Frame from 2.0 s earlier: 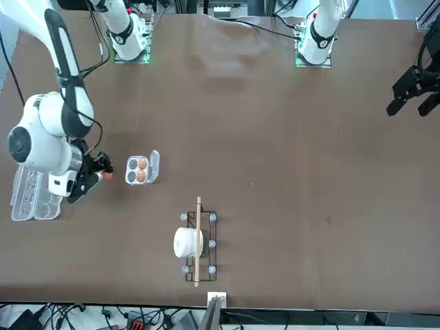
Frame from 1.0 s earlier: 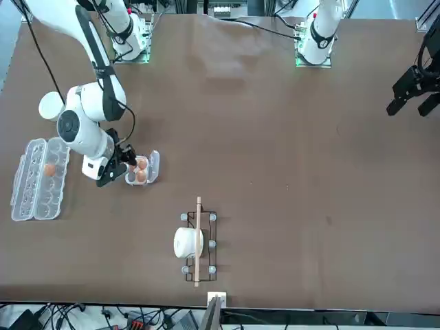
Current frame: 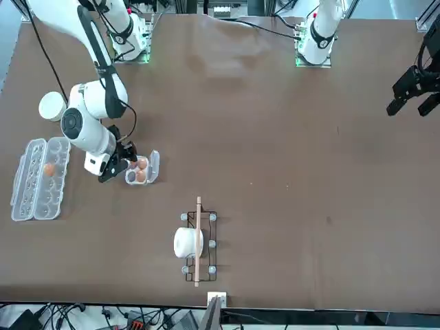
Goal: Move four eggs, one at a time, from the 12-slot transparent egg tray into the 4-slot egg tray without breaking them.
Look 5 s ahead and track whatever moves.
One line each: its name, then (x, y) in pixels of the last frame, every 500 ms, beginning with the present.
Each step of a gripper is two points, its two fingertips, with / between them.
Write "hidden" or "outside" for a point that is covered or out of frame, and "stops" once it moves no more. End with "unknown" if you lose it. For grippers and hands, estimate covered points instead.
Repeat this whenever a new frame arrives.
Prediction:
left gripper: (128, 167)/(137, 160) (127, 168)/(137, 158) (115, 168)/(128, 156) (93, 168)/(108, 155) (71, 167)/(88, 154) (58, 169)/(74, 153) (48, 171)/(62, 152) (41, 174)/(53, 152) (42, 176)/(52, 154) (42, 178)/(52, 156) (44, 178)/(53, 158)

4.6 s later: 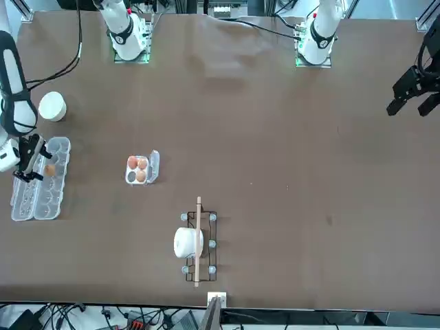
light brown egg: (49, 170) (49, 170) (49, 170) (49, 170) (49, 170) (49, 170) (48, 170) (44, 169) (43, 168) (52, 164) (68, 169)
left gripper: (42, 179)/(52, 157) (45, 178)/(53, 158) (47, 178)/(54, 160) (47, 178)/(55, 160) (48, 178)/(55, 162) (48, 178)/(55, 163) (46, 178)/(52, 163) (41, 178)/(48, 162) (40, 176)/(48, 161) (48, 173)/(56, 157) (63, 177)/(74, 162)

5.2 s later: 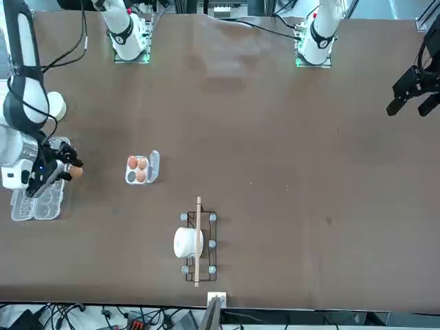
light brown egg: (76, 171) (95, 177) (114, 180) (124, 179) (127, 178) (130, 177) stops
left gripper: (70, 178)/(82, 164) (89, 182)/(102, 171) (108, 184)/(121, 176) (120, 183)/(131, 175) (123, 182)/(133, 174) (125, 181)/(134, 173) (126, 180)/(135, 173) (125, 181)/(136, 171) (124, 181)/(136, 171) (115, 179)/(129, 170) (87, 165)/(109, 155)

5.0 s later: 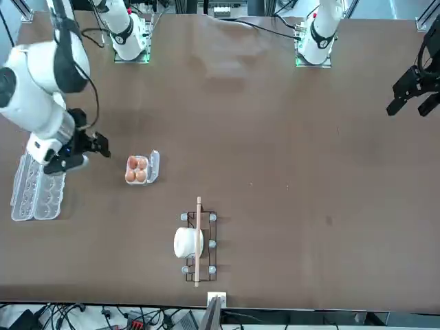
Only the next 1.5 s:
left gripper: (87, 165)/(109, 155) (65, 140)/(90, 135) (52, 118)/(79, 115) (45, 108)/(73, 106)

